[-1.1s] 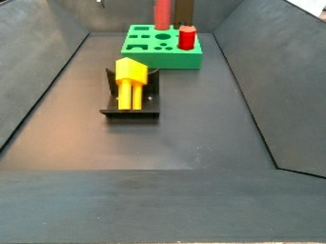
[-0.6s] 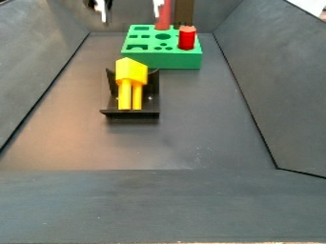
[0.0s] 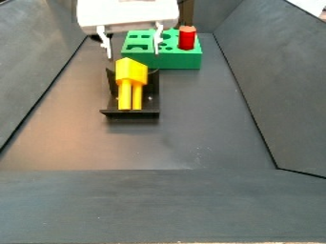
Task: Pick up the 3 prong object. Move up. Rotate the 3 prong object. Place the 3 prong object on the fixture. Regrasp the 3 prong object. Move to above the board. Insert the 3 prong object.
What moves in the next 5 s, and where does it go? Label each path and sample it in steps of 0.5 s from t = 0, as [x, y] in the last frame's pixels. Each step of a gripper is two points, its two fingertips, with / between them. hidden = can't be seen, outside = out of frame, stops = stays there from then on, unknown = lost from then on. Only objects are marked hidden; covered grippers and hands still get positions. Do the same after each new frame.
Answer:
yellow three-prong object: [131, 83] [131, 83] [131, 83] [131, 68] [130, 42] [129, 15] [126, 1] hidden hidden hidden hidden
gripper: [115, 62]/[155, 58] [117, 81]/[153, 78] [116, 83]/[152, 80] [125, 70]/[142, 68] [124, 43]/[143, 40] [120, 13]/[141, 9] outside outside outside outside outside

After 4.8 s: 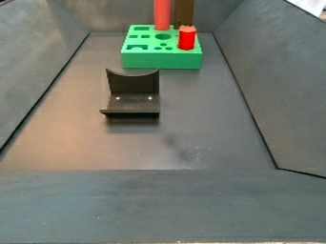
yellow three-prong object: hidden hidden hidden hidden [162, 6] [159, 21] [160, 27] [160, 27] [162, 27] [162, 33] [162, 37]
gripper: outside outside outside outside outside [158, 16]/[167, 18] [159, 21]/[168, 24] [160, 21]/[168, 23] [161, 21]/[170, 23] [161, 22]/[170, 25] [162, 35]/[171, 39]

